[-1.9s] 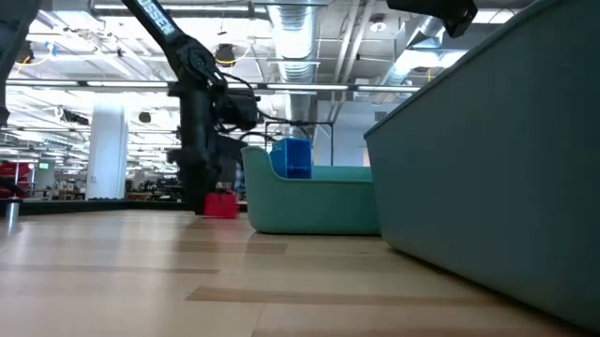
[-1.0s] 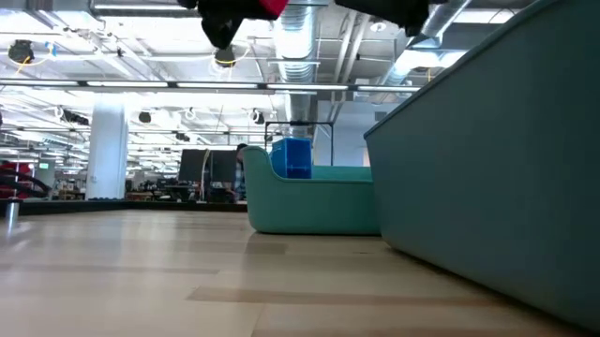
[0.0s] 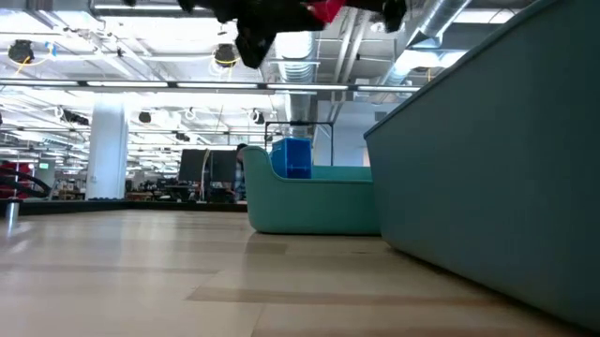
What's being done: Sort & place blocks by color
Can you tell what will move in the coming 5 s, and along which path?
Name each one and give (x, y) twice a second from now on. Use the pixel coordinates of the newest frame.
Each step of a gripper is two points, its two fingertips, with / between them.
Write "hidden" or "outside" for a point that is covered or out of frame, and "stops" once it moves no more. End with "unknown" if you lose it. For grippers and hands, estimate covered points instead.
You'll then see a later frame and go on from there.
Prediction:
small blue block: hidden hidden hidden hidden hidden hidden hidden hidden (218, 12) (251, 66) (292, 133)
robot's left gripper: (321, 18)/outside (237, 33)/outside (147, 55)/outside outside outside outside outside outside outside (305, 65)/(310, 42) (346, 118)/(361, 90)
robot's right gripper: outside/(314, 2) outside outside/(505, 79) outside/(433, 32) outside outside outside/(355, 0) outside/(345, 38) outside/(316, 10) outside outside

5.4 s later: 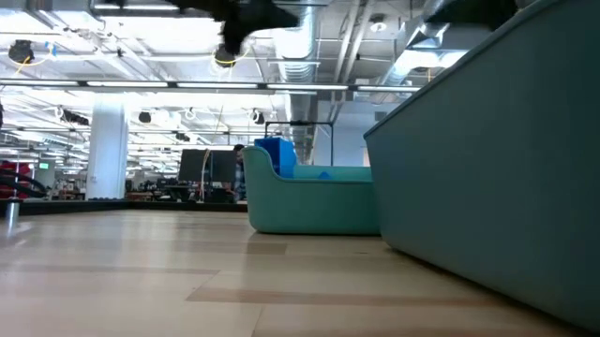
robot's left gripper: (303, 21)/outside (176, 15)/(176, 14) (136, 7)/(136, 7) (133, 33)/(133, 33) (108, 38)/(108, 38) (112, 47)/(112, 47) stops
robot's right gripper: outside/(425, 18) outside outside (511, 48)/(511, 48) (505, 72)/(504, 74) stops

